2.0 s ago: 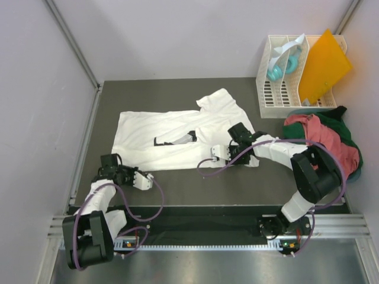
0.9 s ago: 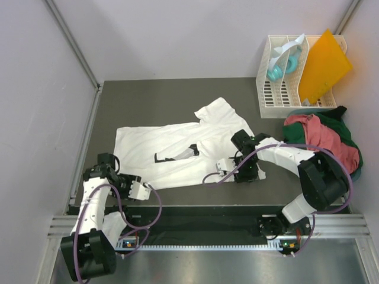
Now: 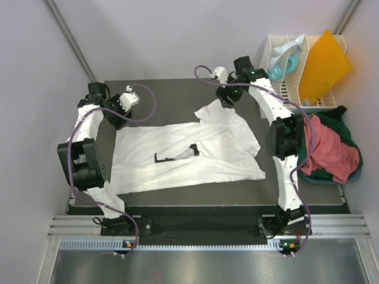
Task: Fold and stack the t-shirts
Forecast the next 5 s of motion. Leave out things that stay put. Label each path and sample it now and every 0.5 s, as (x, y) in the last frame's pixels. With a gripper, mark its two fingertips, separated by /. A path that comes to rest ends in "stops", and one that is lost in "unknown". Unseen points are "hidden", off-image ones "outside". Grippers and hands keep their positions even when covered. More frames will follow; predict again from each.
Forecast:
robot's left gripper: (120, 115)/(127, 125) (123, 114)/(130, 124) (128, 115)/(135, 125) (130, 114)/(137, 125) (133, 113)/(139, 124) (131, 119)/(137, 130) (131, 126)/(137, 136) (128, 122)/(134, 133) (123, 116)/(127, 127) (123, 123)/(124, 134) (119, 122)/(121, 133)
robot's right gripper: (222, 107)/(228, 96) (219, 103)/(227, 95) (215, 95)/(225, 91) (220, 95)/(230, 94) (216, 98)/(225, 99) (217, 100)/(221, 100) (220, 101)/(220, 101) (222, 101)/(222, 101) (227, 103)/(227, 103) (229, 101)/(229, 101) (229, 101)/(229, 101)

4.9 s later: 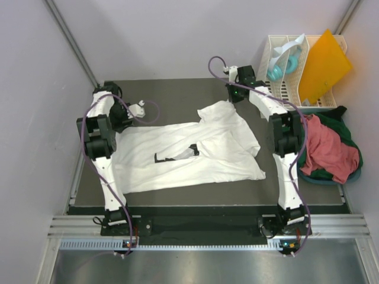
white t-shirt: (188, 151) (188, 151) (188, 150) (188, 150) (187, 152) (187, 157) (188, 161) (188, 163) stops
robot's left gripper: (119, 122)/(121, 133) (121, 130)/(121, 130) (121, 130)/(121, 130) (118, 125)/(118, 125) (116, 133)/(116, 133) (112, 139)/(112, 139) (114, 153)/(114, 153) (115, 155)/(115, 155) (114, 155)/(114, 155) (114, 158)/(114, 158) (114, 162)/(114, 163)
robot's right gripper: (229, 101)/(229, 101) (228, 102)/(228, 101) (229, 98)/(229, 98) (235, 98)/(235, 97) (244, 109)/(244, 108) (250, 119)/(250, 119) (253, 133)/(254, 133) (253, 140)/(253, 140) (252, 143)/(252, 143) (253, 147)/(253, 147) (252, 153)/(252, 153)

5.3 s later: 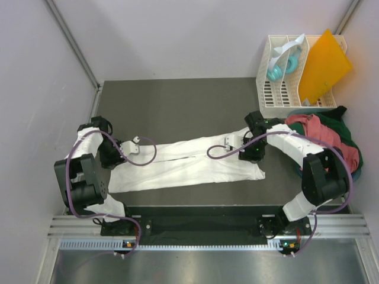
robot's left gripper: (112, 161)/(113, 169) (107, 154)/(109, 163) (111, 142)/(114, 150) (118, 145)/(121, 153) (119, 147)/(122, 155) stops
robot's right gripper: (254, 162)/(253, 153) (255, 164)/(254, 153) (241, 146)/(243, 137) (228, 142)/(229, 136) (230, 149)/(230, 143) (228, 148)/(228, 147) (231, 147)/(231, 147) (227, 155)/(227, 155) (232, 163)/(231, 156) (222, 152)/(222, 146) (222, 152)/(222, 152)

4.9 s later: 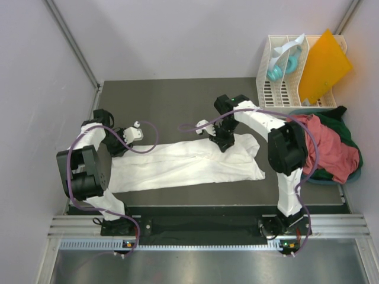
robot's left gripper: (120, 147)/(123, 155) (121, 148)/(123, 156) (121, 148)/(124, 156) (121, 148)/(123, 156) (121, 148)/(124, 156) (121, 148)/(124, 156) (122, 148)/(124, 156) (122, 147)/(124, 154) (123, 143)/(125, 151) (122, 141)/(125, 149) (123, 137)/(125, 145)
robot's right gripper: (222, 152)/(222, 152) (220, 156)/(220, 155) (213, 151)/(213, 145) (216, 148)/(216, 142) (218, 150)/(217, 145) (217, 149)/(217, 149) (215, 155)/(215, 155) (211, 174)/(209, 167) (224, 141)/(226, 134) (230, 131)/(234, 126) (228, 133)/(232, 129)

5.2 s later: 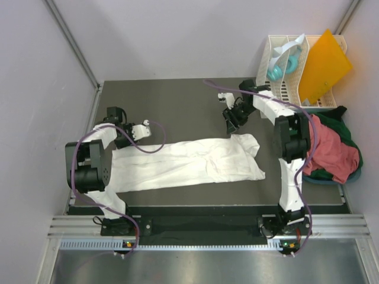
robot's left gripper: (124, 137)/(126, 145) (126, 141)/(127, 148) (122, 134)/(124, 141) (125, 140)/(126, 144) (125, 148)/(126, 152) (125, 148)/(126, 152) (125, 148)/(126, 152) (125, 149)/(126, 152) (124, 149)/(125, 152) (122, 148)/(123, 152) (120, 147)/(121, 152)
robot's right gripper: (228, 134)/(232, 130) (232, 135)/(237, 130) (234, 137)/(239, 132) (235, 139)/(240, 133) (234, 137)/(238, 132) (228, 138)/(230, 136) (230, 141)/(232, 139) (234, 138)/(234, 138) (247, 142)/(247, 142) (251, 149)/(256, 141) (252, 159)/(254, 151)

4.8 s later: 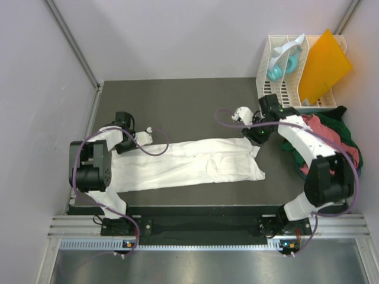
robot's right gripper: (253, 145)/(256, 137) (247, 176)/(248, 168) (246, 170)/(246, 164) (245, 167)/(245, 167) (240, 167)/(240, 167) (243, 181)/(242, 179) (236, 175)/(233, 164) (218, 174)/(216, 166) (212, 174)/(211, 167) (209, 173)/(209, 169) (208, 169)/(208, 169)

